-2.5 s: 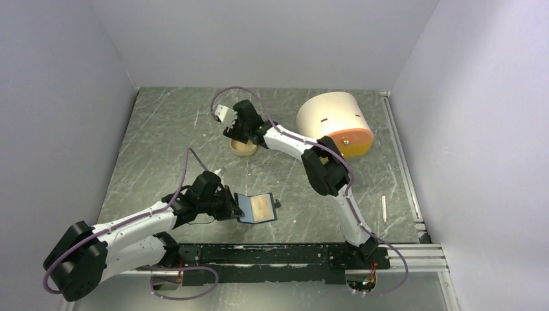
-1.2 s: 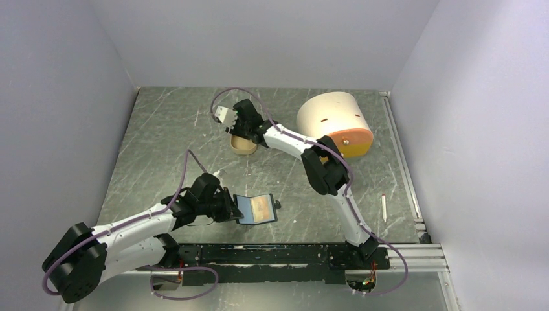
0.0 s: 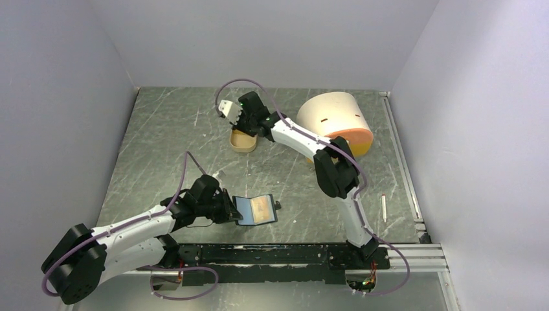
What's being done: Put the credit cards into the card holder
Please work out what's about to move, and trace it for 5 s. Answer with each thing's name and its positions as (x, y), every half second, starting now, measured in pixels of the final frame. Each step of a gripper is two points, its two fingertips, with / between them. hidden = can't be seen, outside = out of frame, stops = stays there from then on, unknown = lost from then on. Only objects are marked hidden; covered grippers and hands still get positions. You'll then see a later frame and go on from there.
orange credit card with black stripe: (243, 134) (250, 135) (260, 176) (270, 197) (269, 203) (269, 205) (269, 207) (268, 208) stops
robot's right gripper: (244, 127)/(244, 127) (250, 134)/(250, 134) (262, 175)/(262, 175) (271, 195)/(271, 195) (270, 200)/(270, 200) (268, 203)/(268, 203) (269, 205)/(269, 205) stops

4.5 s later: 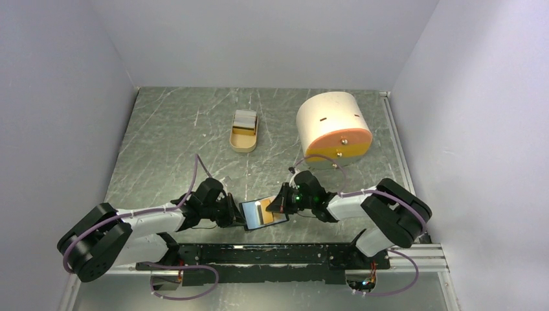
orange credit card with black stripe: (267, 210) (268, 212) (269, 213) (268, 214) (267, 214) (265, 214) stops
robot's left gripper: (246, 222)/(247, 222) (246, 222)/(246, 222) (248, 222)/(248, 222) (246, 226)/(247, 226) (246, 226)/(247, 226) (247, 225)/(247, 225) (247, 225)/(247, 225) (245, 224)/(246, 223) (240, 221)/(245, 219) (243, 219)/(249, 217) (249, 215)/(255, 213)
robot's right gripper: (267, 209)/(267, 209) (266, 208)/(266, 208) (269, 211)/(269, 211) (267, 213)/(267, 213) (263, 213)/(269, 212) (266, 212)/(273, 211) (258, 217)/(262, 217) (265, 213)/(271, 212) (282, 204)/(290, 203) (289, 204)/(291, 204) (289, 206)/(289, 206)

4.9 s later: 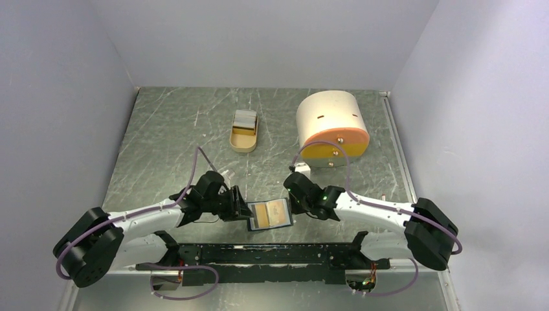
black card holder with blue lining: (269, 215) (274, 213) (279, 212) (280, 211) (282, 213) stops
robot's left gripper: (247, 217)/(253, 214) (256, 211)/(261, 209) (269, 207)/(274, 206) (274, 202)/(278, 201) (271, 205)/(274, 205) (274, 207)/(277, 207) (280, 212)/(283, 212) stops

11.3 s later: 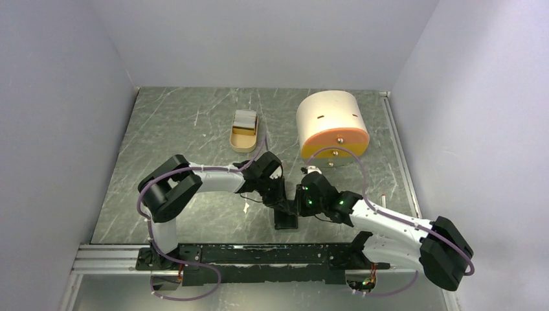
black card holder with blue lining: (286, 215) (286, 215) (286, 215) (286, 215) (284, 215) (283, 215) (280, 214) stops
robot's left gripper: (288, 212)/(289, 211) (288, 211)/(288, 211) (288, 212)/(288, 212) (288, 212)/(288, 212) (286, 212)/(286, 212) (285, 212)/(285, 212) (285, 213)/(286, 212) (276, 201)/(278, 200) (263, 206)/(264, 205) (261, 206)/(262, 205) (263, 211)/(266, 210)
robot's right gripper: (291, 209)/(293, 209) (291, 211)/(292, 210) (291, 211)/(292, 211) (289, 212)/(290, 211) (288, 212)/(289, 212) (287, 212)/(288, 212) (286, 212)/(288, 212) (276, 210)/(277, 210) (274, 209)/(276, 208) (282, 208)/(285, 207) (286, 212)/(290, 211)

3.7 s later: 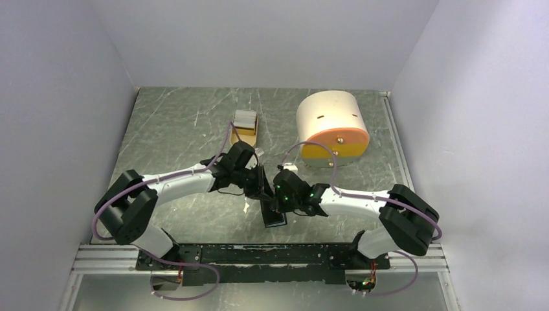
robot's left gripper: (274, 199)/(275, 198) (261, 204)/(262, 204) (262, 206)/(264, 205) (265, 211)/(267, 211) (266, 211)/(268, 210) (267, 212)/(269, 211) (268, 212)/(269, 211) (276, 210)/(276, 210) stops
robot's right gripper: (275, 210)/(276, 209) (280, 214)/(282, 213) (283, 207)/(287, 206) (286, 213)/(290, 213) (285, 209)/(289, 209) (282, 212)/(286, 212) (282, 215)/(286, 214) (288, 207)/(291, 207) (288, 212)/(290, 212) stops

